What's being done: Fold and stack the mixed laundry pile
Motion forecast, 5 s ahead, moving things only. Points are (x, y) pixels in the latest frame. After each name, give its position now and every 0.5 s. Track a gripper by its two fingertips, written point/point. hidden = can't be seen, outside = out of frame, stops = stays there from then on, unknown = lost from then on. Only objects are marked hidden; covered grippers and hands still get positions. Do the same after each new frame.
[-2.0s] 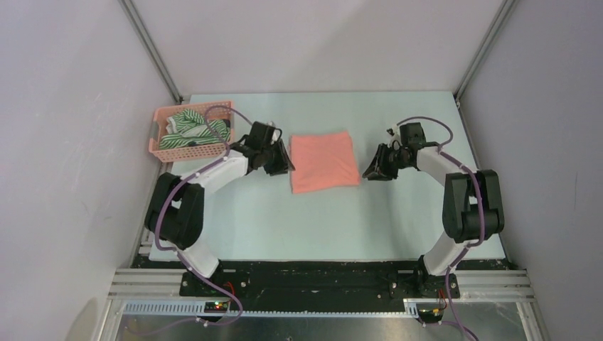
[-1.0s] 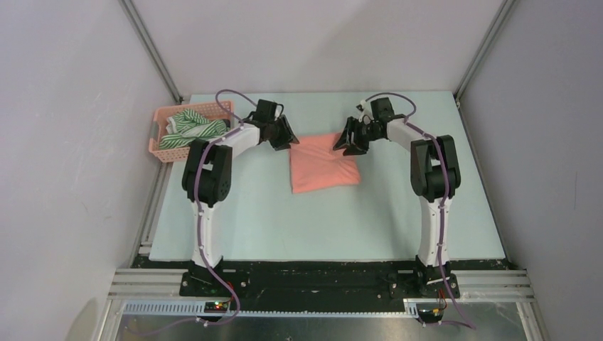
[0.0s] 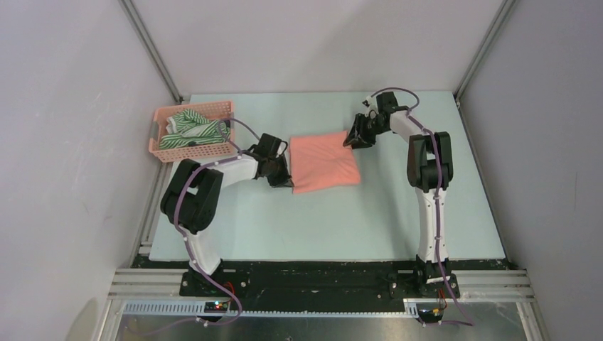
folded salmon-pink garment: (324, 163) (330, 158) (363, 143) (409, 125) (415, 121) (419, 118) stops
green-and-white striped tank top: (193, 130) (193, 130) (193, 130) (193, 130) (193, 130) (193, 130) (193, 130) (194, 130) (197, 129) (197, 124) (203, 92)
robot's left gripper: (292, 185)/(292, 185) (285, 179)/(295, 176) (277, 164)/(294, 160) (274, 164)/(291, 161) (275, 167)/(292, 163) (247, 157)/(271, 150) (191, 133)/(215, 120) (181, 135)/(199, 124) (202, 131)/(202, 131) (196, 114)/(196, 114) (200, 77)/(200, 77)
robot's right gripper: (345, 145)/(350, 148) (351, 144)/(351, 144) (390, 135)/(390, 135) (433, 109)/(433, 109) (441, 96)/(441, 95) (428, 92)/(448, 91) (387, 113)/(410, 119) (356, 138)/(375, 142) stops

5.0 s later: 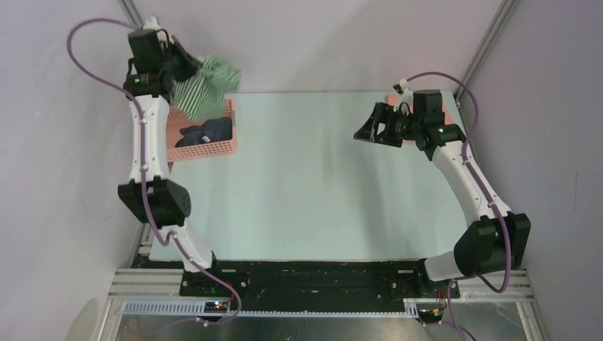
green-and-white striped tank top: (204, 89) (298, 112) (343, 206) (343, 206) (342, 205) (343, 200) (362, 182) (360, 182) (358, 173) (350, 134) (340, 181)
robot's left gripper: (202, 63)/(202, 63) (283, 104)/(285, 104) (274, 194)/(289, 193) (315, 185)/(332, 189) (337, 202)/(346, 207) (295, 150)/(295, 150) (320, 137)/(331, 139) (353, 177)/(368, 182) (338, 147)/(338, 147) (277, 119)/(277, 119) (269, 183)/(269, 183)
robot's right gripper: (356, 136)/(372, 140) (364, 148)/(385, 152) (366, 195)/(383, 201) (388, 195)/(402, 205) (398, 199)/(408, 208) (404, 171)/(404, 171) (404, 151)/(404, 151) (403, 166)/(403, 166) (416, 154)/(416, 154) (437, 139)/(437, 139) (419, 184)/(419, 184)

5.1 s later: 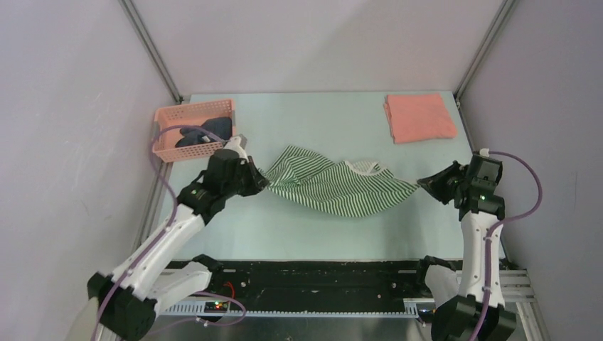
robot's left gripper: (268, 181)/(268, 181) (265, 160)/(265, 160) (253, 167)/(253, 167) (276, 147)/(276, 147) (264, 148)/(278, 144) (260, 186)/(274, 183) (261, 191)/(274, 188) (265, 195)/(277, 191) (281, 202)/(291, 199) stops
robot's right gripper: (420, 182)/(420, 182) (426, 160)/(426, 160) (424, 172)/(424, 172) (424, 157)/(425, 157) (411, 150)/(420, 161) (387, 185)/(392, 192) (386, 183)/(387, 184) (393, 179)/(393, 179) (399, 180)/(399, 180) stops

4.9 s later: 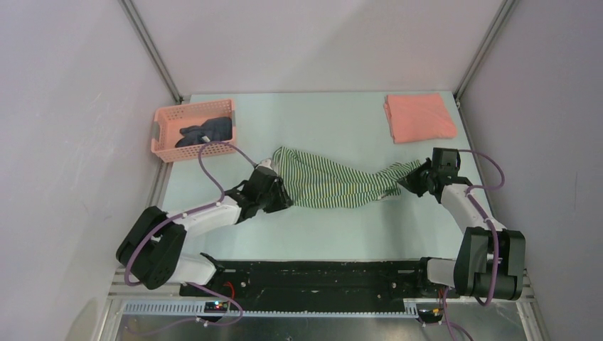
green-and-white striped tank top: (336, 182) (337, 178) (347, 152) (337, 178) (333, 214) (331, 218) (332, 218) (331, 217) (330, 209) (332, 200) (335, 190)
robot's left gripper: (284, 204)/(291, 202) (284, 180)/(284, 180) (257, 121)/(257, 121) (224, 136)/(224, 136) (248, 158)/(248, 158) (258, 163)/(258, 163) (261, 163)/(261, 163) (261, 162)/(261, 162) (253, 152)/(253, 152) (257, 145)/(257, 145) (249, 135)/(258, 131)
robot's right gripper: (399, 181)/(399, 181) (405, 167)/(405, 167) (425, 115)/(425, 115) (433, 134)/(433, 134) (384, 156)/(385, 156) (388, 159)/(399, 164) (397, 171)/(408, 175) (396, 180)/(397, 180) (416, 172)/(416, 172) (416, 160)/(416, 160) (412, 139)/(419, 144)

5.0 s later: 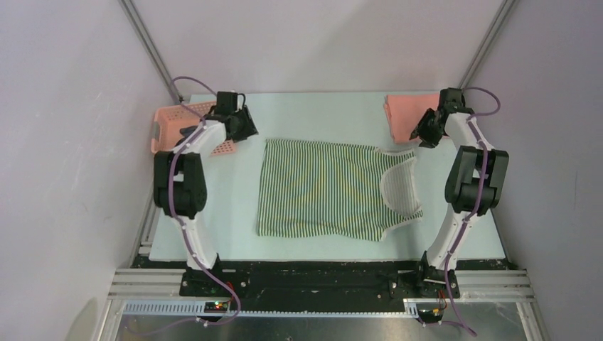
robot's left gripper: (248, 137)/(257, 133) (254, 192)/(263, 189) (259, 228)/(268, 225) (262, 233)/(265, 232) (258, 231)/(258, 231) (252, 228)/(257, 226) (263, 234)/(263, 234) (255, 231)/(255, 231) (257, 217)/(257, 217) (261, 199)/(261, 199) (262, 179)/(262, 179)
robot's right gripper: (411, 139)/(419, 145) (383, 192)/(394, 197) (375, 242)/(384, 245) (381, 239)/(381, 239) (383, 238)/(383, 238) (383, 239)/(383, 239) (382, 239)/(382, 239) (382, 241)/(382, 241) (383, 238)/(383, 238) (384, 213)/(384, 213) (381, 197)/(381, 197)

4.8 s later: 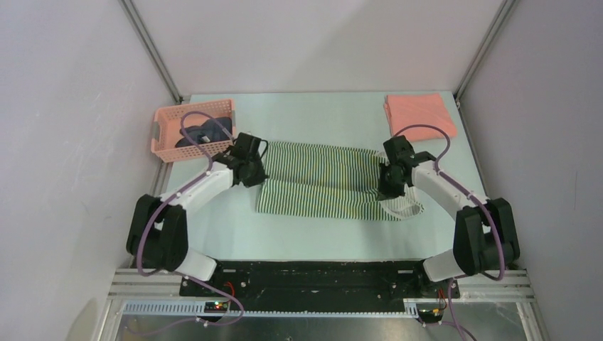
robot's left gripper: (263, 181)/(263, 181) (265, 179)/(265, 179) (261, 180)/(266, 178) (261, 138)/(271, 134) (265, 145)/(275, 141) (272, 142)/(272, 142) (272, 139)/(272, 139) (270, 153)/(270, 153) (267, 163)/(267, 163) (259, 169)/(267, 166) (269, 169)/(276, 167)
robot's right gripper: (380, 198)/(380, 198) (379, 195)/(381, 195) (397, 189)/(400, 190) (413, 172)/(421, 175) (410, 152)/(419, 156) (414, 156)/(415, 156) (417, 157)/(417, 157) (421, 165)/(421, 165) (423, 178)/(423, 178) (420, 181)/(426, 185) (397, 184)/(398, 185)

